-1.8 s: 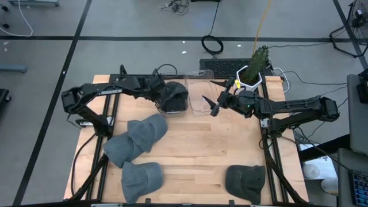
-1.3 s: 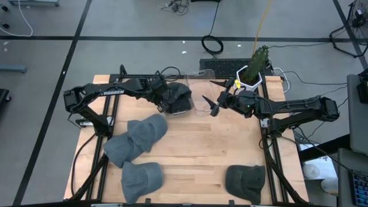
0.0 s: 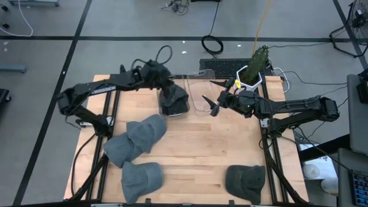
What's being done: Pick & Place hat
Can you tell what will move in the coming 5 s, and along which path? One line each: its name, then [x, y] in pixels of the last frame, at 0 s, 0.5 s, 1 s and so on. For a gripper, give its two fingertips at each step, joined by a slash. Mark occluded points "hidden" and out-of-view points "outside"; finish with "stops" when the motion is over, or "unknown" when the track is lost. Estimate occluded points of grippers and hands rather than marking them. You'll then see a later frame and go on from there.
dark gray baseball cap: [246, 182] [246, 182] [246, 182] [246, 182] [246, 182] [246, 182] [246, 182] [246, 182] [246, 182] [235, 173] [224, 164]
robot's left gripper: [174, 82]/[174, 82] [185, 91]/[185, 91] [183, 96]/[183, 96] [183, 101]/[183, 101] [182, 91]/[183, 91] [167, 87]/[167, 88] [154, 93]/[154, 94] stops
robot's right gripper: [203, 95]/[210, 82] [203, 95]/[210, 82] [203, 96]/[210, 83] [203, 96]/[210, 83] [203, 97]/[210, 83] [212, 120]/[216, 105] [229, 150]/[227, 133] [243, 182]/[242, 178] [255, 188]/[255, 188] [242, 175]/[242, 175] [217, 158]/[217, 157]

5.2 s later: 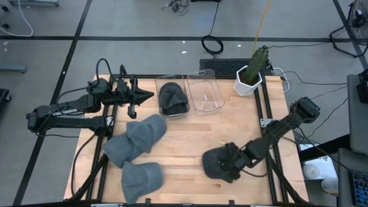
dark gray baseball cap: [222, 163] [222, 163] [218, 160] [207, 153] [199, 150] [196, 147] [194, 145] [194, 128] [197, 107] [200, 104] [202, 102]
robot's left gripper: [154, 93]/[154, 94] [154, 93]/[154, 94] [154, 93]/[154, 94] [154, 93]/[154, 94] [154, 93]/[154, 94] [154, 93]/[154, 94] [154, 93]/[154, 94] [152, 90]/[152, 90] [161, 89]/[161, 89] [168, 91]/[168, 91] [170, 92]/[170, 93]
robot's right gripper: [221, 169]/[222, 166] [236, 180]/[240, 177] [230, 173]/[234, 171] [219, 159]/[223, 156] [206, 161]/[208, 157] [196, 159]/[196, 159] [198, 153]/[198, 153] [205, 125]/[205, 125] [203, 110]/[203, 110] [202, 108]/[202, 108] [203, 111]/[203, 111]

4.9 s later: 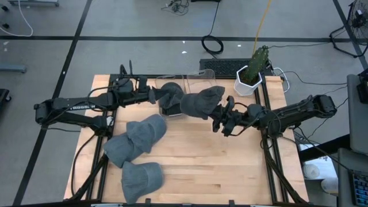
dark gray baseball cap: [202, 102] [203, 102] [202, 104] [200, 102] [198, 99] [186, 90] [171, 90] [170, 100] [170, 111] [170, 122] [171, 134]
robot's left gripper: [169, 90]/[169, 90] [176, 97]/[178, 97] [186, 98]/[185, 96] [194, 103]/[193, 103] [192, 99]/[191, 99] [180, 89]/[180, 90] [165, 90]/[165, 90] [159, 103]/[159, 103] [158, 112]/[157, 112] [158, 132]/[158, 132] [160, 138]/[160, 138]
robot's right gripper: [203, 110]/[203, 110] [203, 112]/[203, 112] [203, 115]/[203, 115] [203, 114]/[203, 114] [202, 115]/[202, 115] [200, 116]/[200, 116] [201, 123]/[201, 123] [199, 114]/[199, 112] [192, 109]/[194, 104] [191, 102]/[193, 96] [190, 118]/[187, 114]

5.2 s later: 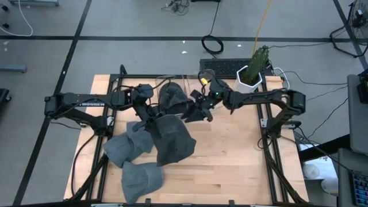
dark gray baseball cap: [171, 139] [172, 139] [172, 140] [175, 127] [189, 102] [197, 81] [201, 73] [200, 71] [200, 71] [199, 72] [194, 74]
robot's left gripper: [162, 138]/[161, 138] [162, 139]/[162, 139] [163, 139]/[163, 139] [159, 129]/[157, 130] [169, 96]/[168, 101] [170, 83]/[170, 90] [174, 79]/[174, 83] [178, 75]/[178, 79] [174, 76]/[170, 82] [179, 81]/[177, 87] [183, 81]/[183, 86]
robot's right gripper: [185, 121]/[182, 118] [179, 129]/[175, 127] [177, 131]/[176, 131] [183, 122]/[183, 122] [199, 103]/[199, 103] [209, 90]/[209, 90] [216, 81]/[216, 81] [214, 80]/[214, 80] [213, 80]/[213, 80] [214, 81]/[214, 81] [208, 83]/[208, 83]

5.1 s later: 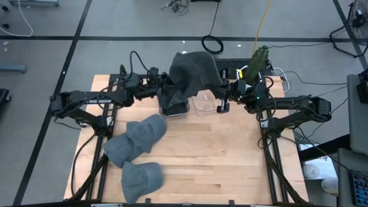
dark gray baseball cap: [193, 75] [191, 76] [188, 77] [187, 78] [175, 76] [162, 75] [162, 81] [165, 87] [167, 90] [169, 91] [170, 91]
robot's left gripper: [184, 79]/[183, 85] [181, 84]/[177, 90] [176, 91]/[172, 96] [179, 89]/[179, 90] [174, 87]/[173, 88] [167, 68]/[168, 69] [167, 69]/[167, 69] [170, 74]/[171, 74] [170, 77]/[171, 77] [174, 80]/[174, 80] [175, 85]/[176, 85]
robot's right gripper: [207, 83]/[207, 83] [206, 82]/[206, 82] [204, 83]/[204, 83] [204, 83]/[204, 83] [197, 87]/[202, 77] [196, 90]/[203, 77] [196, 96]/[203, 82] stops

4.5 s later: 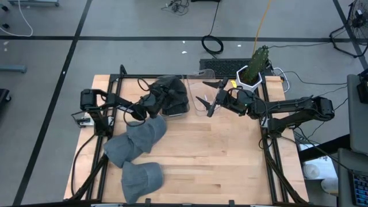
dark gray baseball cap: [169, 91] [170, 91] [168, 90] [167, 89] [169, 90] [174, 93] [174, 94] stops
robot's left gripper: [174, 80]/[174, 80] [175, 85]/[176, 85] [174, 76]/[174, 76] [168, 73]/[169, 72] [174, 79]/[174, 79] [180, 82]/[183, 83] [181, 87]/[187, 90] [179, 92]/[184, 92] [185, 103]/[189, 104] [175, 96]/[180, 101] [169, 79]/[172, 82]

